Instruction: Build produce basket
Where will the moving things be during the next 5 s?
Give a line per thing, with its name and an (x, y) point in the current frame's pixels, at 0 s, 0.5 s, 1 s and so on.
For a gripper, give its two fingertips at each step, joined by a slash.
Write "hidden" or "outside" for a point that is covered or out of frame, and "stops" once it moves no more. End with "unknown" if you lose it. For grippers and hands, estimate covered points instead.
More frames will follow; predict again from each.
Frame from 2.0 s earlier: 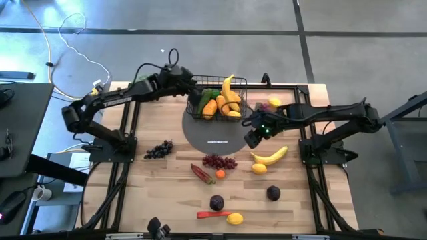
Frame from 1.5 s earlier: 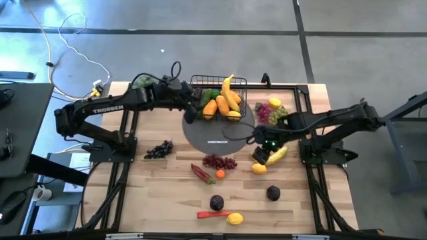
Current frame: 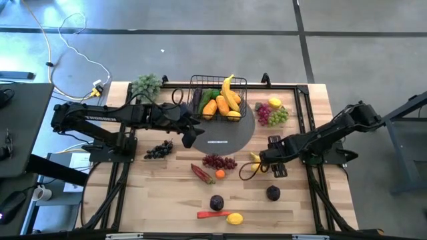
yellow banana: (270, 157) (270, 157) (270, 157) (273, 157) (269, 147) (261, 129) (256, 107) (251, 87) (241, 85) (236, 91) (236, 93)
robot's left gripper: (200, 123)/(204, 131) (200, 120)/(204, 128) (199, 115)/(204, 123) (198, 107)/(202, 115) (194, 96)/(199, 104) (188, 84)/(194, 91) (184, 77)/(190, 84) stops
robot's right gripper: (271, 165)/(270, 154) (270, 163)/(269, 153) (271, 166)/(270, 156) (270, 163)/(270, 160) (265, 156)/(267, 153) (251, 137)/(253, 135) (250, 107)/(253, 106) (248, 80)/(251, 81) (234, 83)/(237, 83) (230, 90)/(233, 90) (230, 89)/(238, 90)

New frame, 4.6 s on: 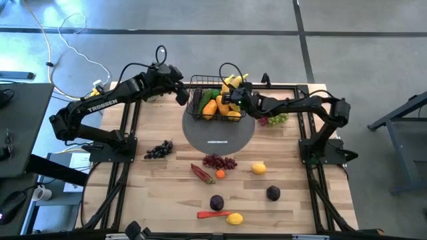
robot's left gripper: (183, 78)/(190, 85) (184, 78)/(190, 86) (184, 83)/(190, 90) (194, 100)/(198, 108) (201, 126)/(201, 136) (204, 155)/(200, 165) (204, 167)/(199, 177) (204, 172)/(200, 181) (203, 173)/(200, 179) (201, 176)/(200, 179) (202, 169)/(201, 172)
robot's right gripper: (231, 90)/(234, 90) (231, 89)/(238, 90) (235, 84)/(243, 84) (241, 88)/(249, 88) (242, 101)/(250, 98) (240, 110)/(247, 106) (239, 116)/(245, 112) stops

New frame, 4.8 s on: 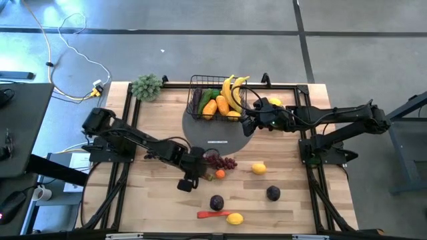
long dark red vegetable: (201, 172) (202, 147) (202, 114) (202, 93) (203, 87) (203, 94) (203, 101) (204, 109) stops
robot's left gripper: (201, 173)/(200, 176) (205, 153)/(204, 156) (205, 116)/(206, 119) (204, 93)/(206, 95) (203, 89)/(205, 90) (202, 91)/(206, 93) (201, 90)/(206, 92) (200, 85)/(205, 88) (194, 92)/(198, 96) (194, 96)/(198, 101) (194, 97)/(198, 101)
robot's right gripper: (239, 118)/(245, 114) (239, 119)/(245, 114) (239, 121)/(245, 117) (245, 127)/(252, 122) (253, 138)/(261, 133) (257, 141)/(266, 137) (259, 149)/(266, 144) (259, 160)/(262, 150) (259, 169)/(261, 159) (259, 174)/(261, 164) (259, 175)/(262, 165)

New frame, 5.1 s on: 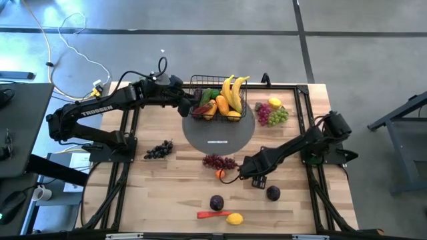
yellow lemon: hidden hidden (234, 143) (226, 128) (221, 107) (222, 101) (221, 103) (221, 106) (220, 109) (220, 112) (220, 113)
robot's left gripper: (194, 97)/(198, 101) (190, 90)/(195, 95) (185, 82)/(191, 88) (182, 79)/(188, 86) (179, 85)/(184, 92) (177, 83)/(182, 89) (176, 82)/(181, 88) (176, 82)/(181, 89) (175, 87)/(182, 95) (171, 106)/(176, 115) (168, 120)/(171, 130)
robot's right gripper: (259, 175)/(261, 165) (257, 173)/(259, 167) (242, 159)/(245, 154) (225, 134)/(228, 129) (218, 109)/(222, 105) (220, 105)/(223, 101) (222, 111)/(225, 107) (221, 113)/(225, 107) (217, 108)/(223, 103) (218, 109)/(224, 102) (224, 108)/(229, 101)

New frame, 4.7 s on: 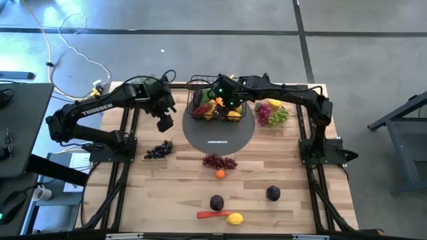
black grape bunch: (159, 151) (159, 151) (159, 151) (160, 151) (160, 151) (166, 151) (179, 142) (190, 121) (194, 102) (196, 86) (206, 82)
robot's left gripper: (169, 112)/(172, 121) (167, 127)/(169, 137) (159, 140)/(162, 150) (159, 146)/(162, 155) (161, 144)/(165, 153) (170, 150)/(171, 151) (182, 144)/(182, 144) (198, 118)/(198, 118) (196, 101)/(196, 101) (199, 86)/(199, 86) (210, 83)/(210, 83)
robot's right gripper: (219, 110)/(224, 103) (228, 106)/(234, 99) (232, 103)/(237, 95) (232, 103)/(237, 94) (232, 103)/(237, 94) (233, 102)/(238, 94) (240, 94)/(246, 87) (243, 92)/(249, 84) (243, 89)/(250, 83) (244, 85)/(253, 80) (246, 83)/(254, 78)

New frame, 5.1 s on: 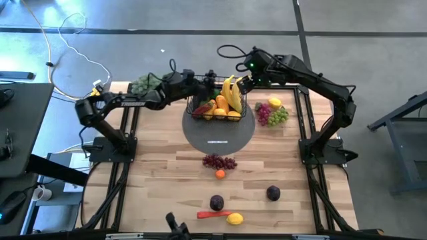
black grape bunch: (209, 81) (211, 87) (212, 90) (213, 91) (213, 93) stops
robot's left gripper: (212, 82)/(213, 82) (215, 86)/(216, 86) (216, 88)/(216, 88) (215, 89)/(218, 90) (216, 89)/(219, 91) (217, 80)/(221, 82) (204, 68)/(208, 72) (192, 69)/(195, 74) (188, 72)/(191, 77) (191, 89)/(194, 93) (195, 110)/(197, 115)
robot's right gripper: (246, 82)/(255, 77) (248, 80)/(256, 75) (249, 81)/(258, 76) (250, 82)/(259, 77) (251, 83)/(259, 77) (253, 85)/(261, 80) (249, 94)/(258, 89) (246, 106)/(254, 100) (242, 118)/(250, 110) (242, 139)/(250, 126) (245, 156)/(252, 143)

